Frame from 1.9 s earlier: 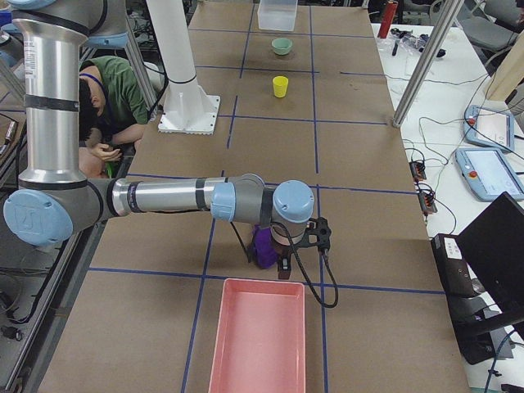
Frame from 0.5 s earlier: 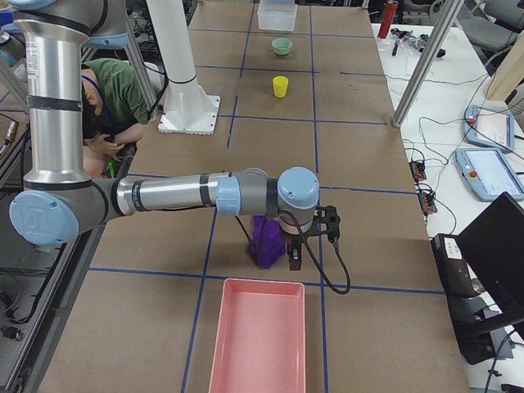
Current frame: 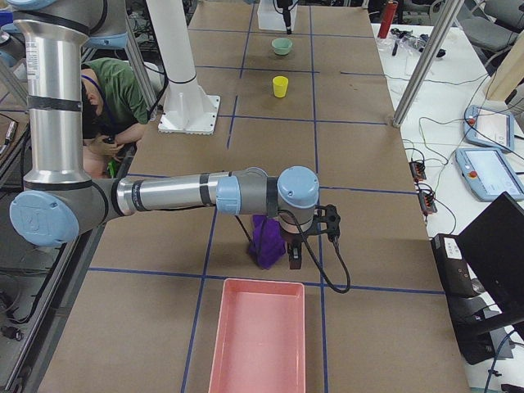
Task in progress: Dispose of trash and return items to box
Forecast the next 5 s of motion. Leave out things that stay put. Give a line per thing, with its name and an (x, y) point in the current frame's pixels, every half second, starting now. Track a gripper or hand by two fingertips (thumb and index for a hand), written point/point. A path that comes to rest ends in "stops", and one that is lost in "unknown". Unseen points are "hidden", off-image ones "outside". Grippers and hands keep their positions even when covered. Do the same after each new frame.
purple cloth: (267, 241) (267, 241) (267, 241) (267, 241) (267, 241) (267, 241) (267, 240) (266, 240) (266, 233) (267, 213) (274, 210)
yellow cup: (280, 86) (280, 86) (280, 86) (280, 86) (282, 81) (294, 57) hidden hidden hidden hidden hidden
left gripper: (289, 34)/(289, 31) (288, 64)/(288, 61) (285, 72)/(285, 69) (282, 77)/(282, 74) (282, 76)/(282, 74) (293, 52)/(293, 51) outside outside outside outside outside
right gripper: (295, 269)/(295, 263) (298, 264)/(298, 258) (293, 246)/(293, 240) (287, 227)/(287, 222) (282, 213)/(282, 208) (277, 222)/(277, 217) (271, 222)/(271, 218) (266, 223)/(266, 219) (263, 216)/(263, 213) (264, 199)/(264, 196) (271, 195)/(271, 192)
human hand on the left: (109, 137)/(121, 147) (109, 138)/(121, 147) (109, 140)/(121, 147) (109, 141)/(121, 147) (110, 143)/(121, 147) (112, 146)/(122, 148) (113, 147)/(122, 150) (113, 149)/(122, 153) (112, 148)/(122, 152) (110, 143)/(121, 148) (110, 144)/(121, 149)

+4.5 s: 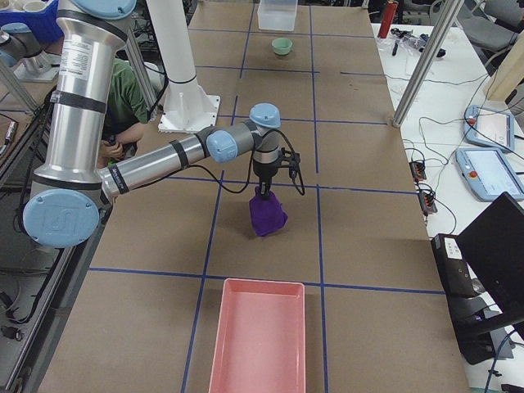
purple cloth: (267, 213) (274, 210) (281, 208) (285, 211) (280, 227) (281, 255) (284, 291) (283, 316) (280, 336) (278, 351) (278, 351)
left gripper: outside outside outside (278, 8)/(278, 7) (280, 9)/(280, 7) outside outside outside outside (280, 40)/(280, 38) (278, 38)/(278, 36)
right gripper: (264, 199)/(264, 196) (271, 195)/(271, 192) (278, 192)/(278, 188) (282, 194)/(282, 189) (278, 210)/(278, 205) (280, 241)/(280, 236) (286, 281)/(286, 276) (283, 287)/(283, 281) (278, 281)/(278, 273) (273, 275)/(273, 266) (272, 271)/(272, 262)

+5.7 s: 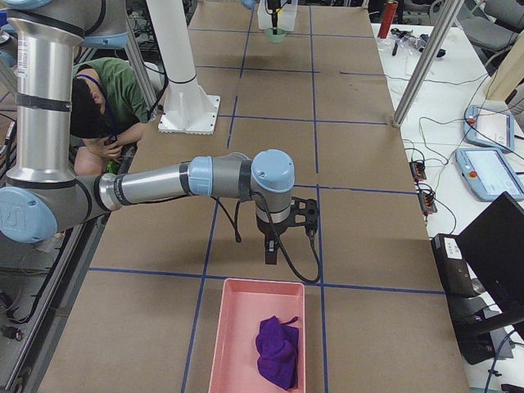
green bowl: (275, 35) (279, 29) (290, 16) (301, 2) hidden hidden hidden (273, 9) stops
right gripper: (271, 264)/(271, 257) (277, 282)/(277, 274) (280, 282)/(280, 275) (282, 280)/(282, 273) stops

